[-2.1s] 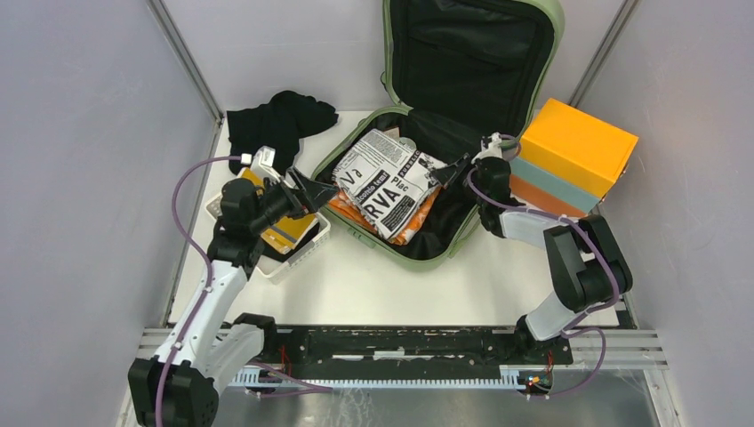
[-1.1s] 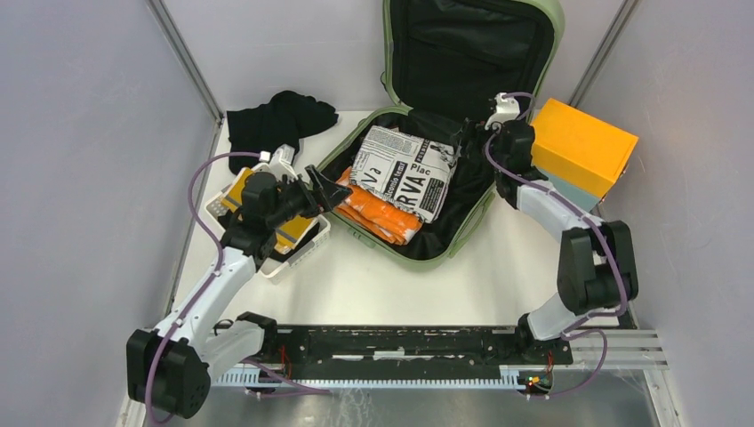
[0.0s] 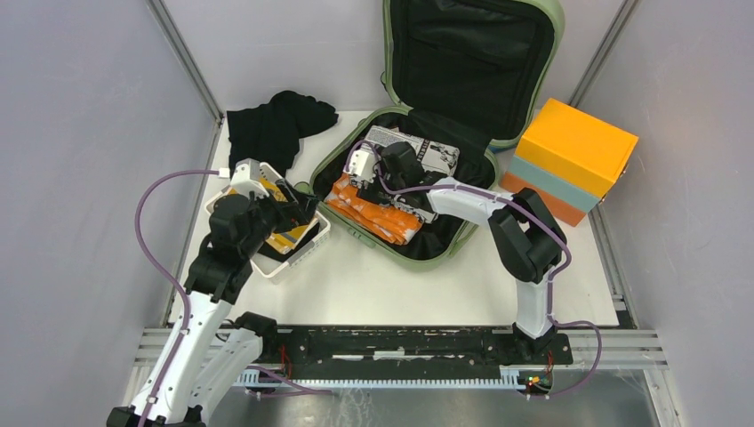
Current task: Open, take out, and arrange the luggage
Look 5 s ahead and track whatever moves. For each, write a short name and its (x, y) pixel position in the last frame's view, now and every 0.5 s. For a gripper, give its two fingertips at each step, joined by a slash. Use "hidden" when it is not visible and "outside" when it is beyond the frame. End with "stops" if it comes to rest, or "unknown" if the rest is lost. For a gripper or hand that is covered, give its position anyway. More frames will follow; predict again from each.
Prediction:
newspaper-print cloth: (404, 171) (405, 170) (408, 166) (408, 167) (408, 170) (409, 172) (409, 174) (404, 178) (399, 182) (386, 186) (323, 191)
robot's left gripper: (291, 203)/(317, 196) (292, 204)/(317, 197) (293, 206)/(319, 200) (302, 207)/(325, 201) (324, 197)/(342, 184) (356, 176)/(372, 159) (372, 175)/(384, 152) (387, 165)/(388, 162) (384, 165)/(385, 164) (362, 173)/(364, 172) (295, 173)/(298, 173)
robot's right gripper: (375, 192)/(385, 163) (375, 194)/(384, 168) (380, 183)/(385, 172) (383, 179)/(384, 177) (397, 165)/(397, 164) (398, 171)/(398, 171) (397, 172)/(398, 172) (399, 175)/(399, 175) (398, 187)/(416, 163) (411, 193)/(432, 168) (409, 195)/(428, 171)

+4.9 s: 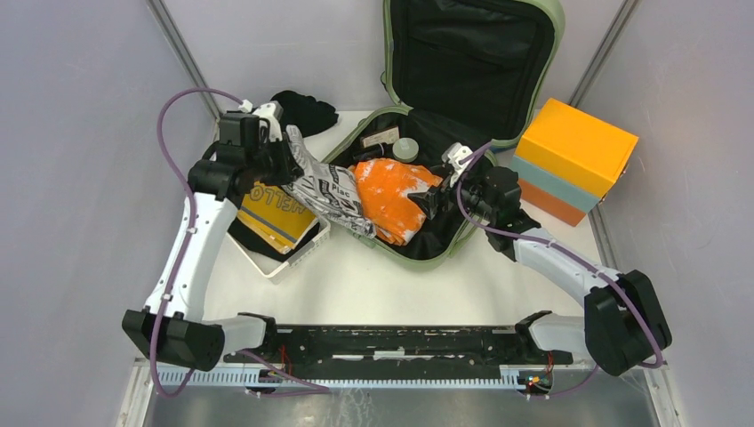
newspaper-print cloth: (325, 190) (311, 198) (296, 209) (280, 211) (272, 212) (264, 210) (256, 207) (251, 206) (251, 208) (254, 213) (257, 216)
robot's left gripper: (299, 172)/(302, 172) (266, 184)/(269, 184) (245, 195)/(248, 195) (240, 196)/(242, 197) (219, 189)/(235, 195) (236, 164)/(264, 163) (272, 207)/(298, 209) (272, 220)/(295, 228) (285, 226)/(286, 226) (287, 237)/(295, 244) (277, 191)/(306, 206)
robot's right gripper: (409, 194)/(429, 170) (405, 201)/(423, 177) (390, 221)/(403, 196) (389, 222)/(402, 196) (390, 222)/(403, 195) (390, 221)/(403, 194) (390, 223)/(403, 195) (390, 224)/(403, 196) stops

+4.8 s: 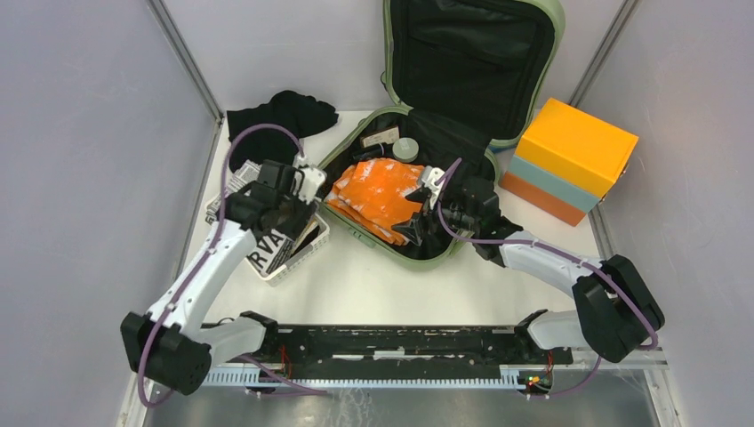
orange and white cloth: (377, 199) (381, 199) (383, 199) (384, 199) (384, 199) (384, 199) (386, 200) (388, 193) (394, 182) stops
robot's left gripper: (280, 214)/(299, 228) (307, 191)/(336, 200) (316, 199)/(342, 199) (313, 198)/(340, 196) (311, 199)/(339, 197) (311, 200)/(338, 198) (318, 199)/(343, 196) (335, 198)/(353, 191) (356, 204)/(373, 196) (393, 192)/(422, 202) (396, 183)/(423, 196)
robot's right gripper: (393, 226)/(405, 199) (400, 211)/(419, 184) (416, 188)/(443, 177) (420, 172)/(448, 173) (422, 183)/(445, 188) (417, 186)/(434, 194) (427, 189)/(427, 190) (426, 169)/(426, 171) (428, 155)/(428, 157) stops

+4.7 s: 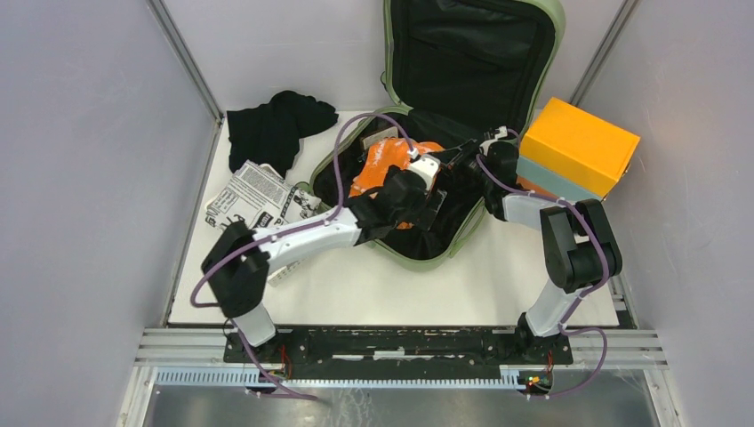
orange and white cloth: (396, 179) (394, 177) (390, 176) (375, 178) (361, 179) (345, 183) (323, 195) (301, 207) (296, 219) stops
robot's left gripper: (400, 194)/(430, 209) (401, 186)/(418, 195) (403, 189)/(405, 191) (376, 176)/(379, 178) (351, 180)/(354, 182) (323, 182)/(326, 184) (302, 191)/(306, 194) (277, 206)/(281, 208) (276, 219)/(279, 221) (271, 211)/(275, 213) (273, 206)/(277, 208)
robot's right gripper: (429, 156)/(430, 158) (429, 156)/(430, 158) (427, 147)/(432, 158) (434, 146)/(446, 138) (434, 158)/(447, 144) (427, 167)/(441, 151) (416, 179)/(430, 161) (406, 183)/(420, 163) (402, 187)/(415, 166) (401, 187)/(415, 166) (392, 195)/(404, 171)

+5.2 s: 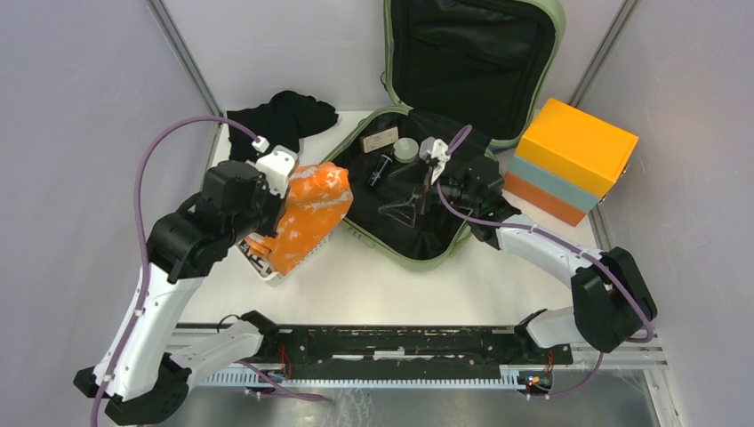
orange and white cloth: (299, 217) (303, 216) (304, 224) (308, 222) (296, 203) (272, 182) (245, 158) (214, 134) (236, 160) (254, 183) (259, 194)
robot's left gripper: (279, 207)/(283, 209) (280, 213)/(284, 214) (288, 224)/(292, 225) (292, 220)/(296, 220) (279, 203)/(283, 204) (237, 180)/(242, 181) (223, 159)/(227, 160) (192, 118)/(197, 119) (225, 172)/(229, 174) (248, 197)/(251, 198) (262, 215)/(265, 216)
robot's right gripper: (380, 208)/(389, 178) (345, 238)/(346, 206) (333, 240)/(335, 216) (330, 238)/(334, 219) (334, 241)/(338, 217) (281, 220)/(287, 203) (304, 210)/(321, 183) (326, 221)/(342, 195) (344, 226)/(359, 202) (348, 226)/(362, 202) (352, 228)/(366, 203)

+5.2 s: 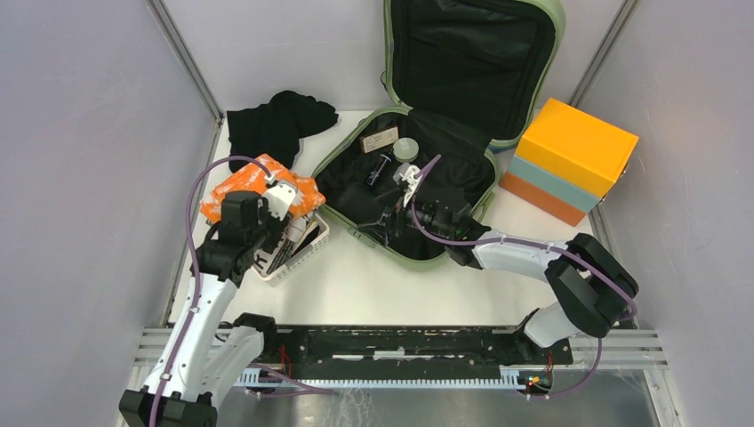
orange and white cloth: (262, 199) (267, 216) (264, 214) (263, 211) (258, 210) stops
orange and teal drawer box: (570, 160) (570, 160) (570, 160) (570, 160) (570, 160) (570, 160) (570, 160) (570, 160) (569, 160) (557, 161) (545, 161)
robot's left gripper: (257, 219)/(275, 229) (272, 184)/(304, 196) (326, 192)/(342, 194) (310, 194)/(332, 199) (314, 212)/(331, 217) (316, 212)/(333, 218) (324, 217)/(340, 224) stops
robot's right gripper: (359, 226)/(373, 201) (384, 209)/(404, 181) (442, 188)/(471, 173) (505, 169)/(536, 174) (534, 155)/(550, 159) (570, 161)/(604, 178) (609, 165)/(639, 189) (611, 158)/(635, 182) (600, 156)/(617, 175) (580, 164)/(595, 181) (523, 169)/(544, 181)

